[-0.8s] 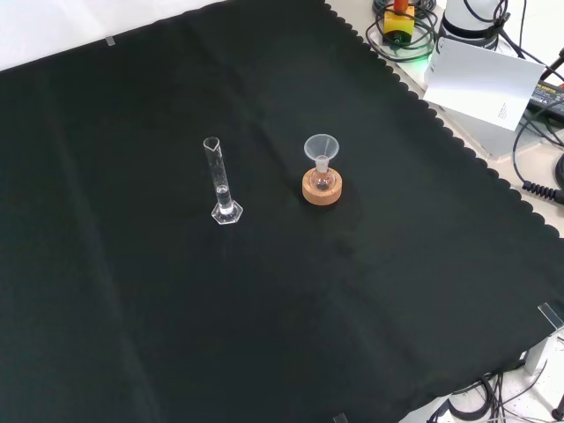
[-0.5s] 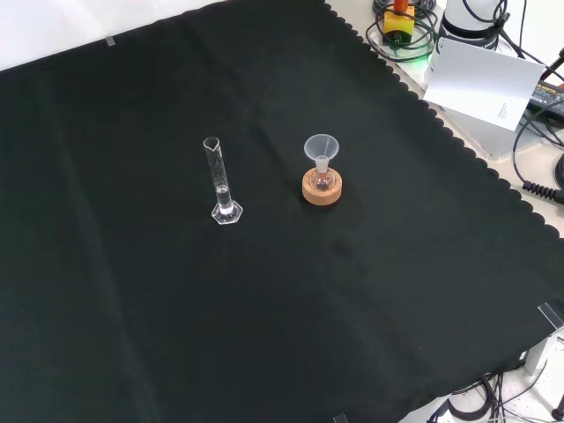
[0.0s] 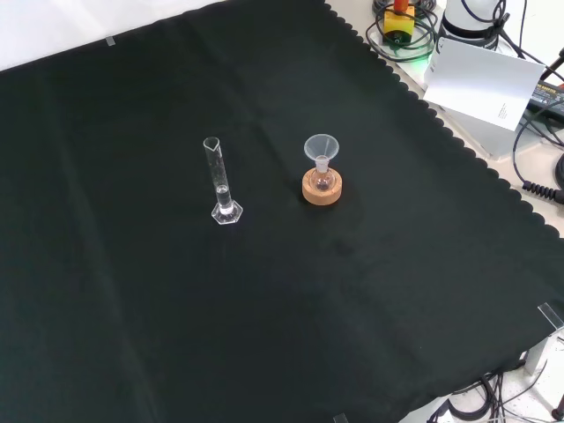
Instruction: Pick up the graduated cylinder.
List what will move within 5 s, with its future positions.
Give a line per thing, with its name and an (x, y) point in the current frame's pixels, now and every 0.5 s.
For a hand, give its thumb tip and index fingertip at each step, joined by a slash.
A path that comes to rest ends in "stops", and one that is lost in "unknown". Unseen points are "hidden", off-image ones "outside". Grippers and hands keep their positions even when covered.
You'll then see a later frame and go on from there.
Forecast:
white and black robot hand: outside outside outside (248, 49)/(188, 40) (241, 73)/(180, 64) (242, 102)/(180, 94) (241, 136)/(183, 132) (241, 146)/(185, 145) (241, 155)/(188, 157) (241, 163)/(190, 166) (241, 171)/(191, 173)

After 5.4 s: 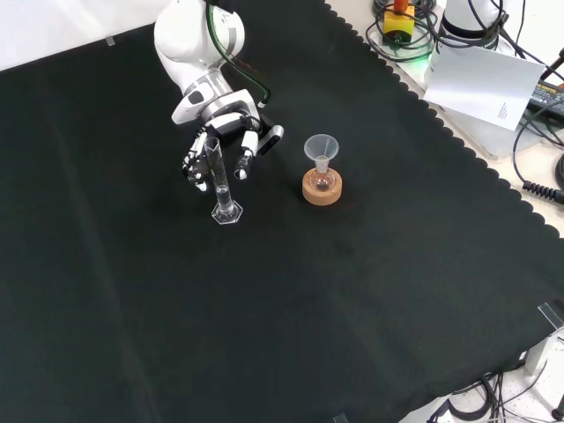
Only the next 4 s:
clear glass graduated cylinder: (220, 182) (220, 182) (220, 182) (220, 182) (220, 182) (220, 179) (225, 166) (233, 140) (242, 114)
white and black robot hand: (241, 177)/(194, 179) (241, 182)/(196, 184) (241, 184)/(198, 186) (237, 183)/(197, 186) (233, 183)/(197, 187) (232, 183)/(201, 187) (235, 171)/(210, 174) (245, 148)/(218, 149) (254, 125)/(227, 124)

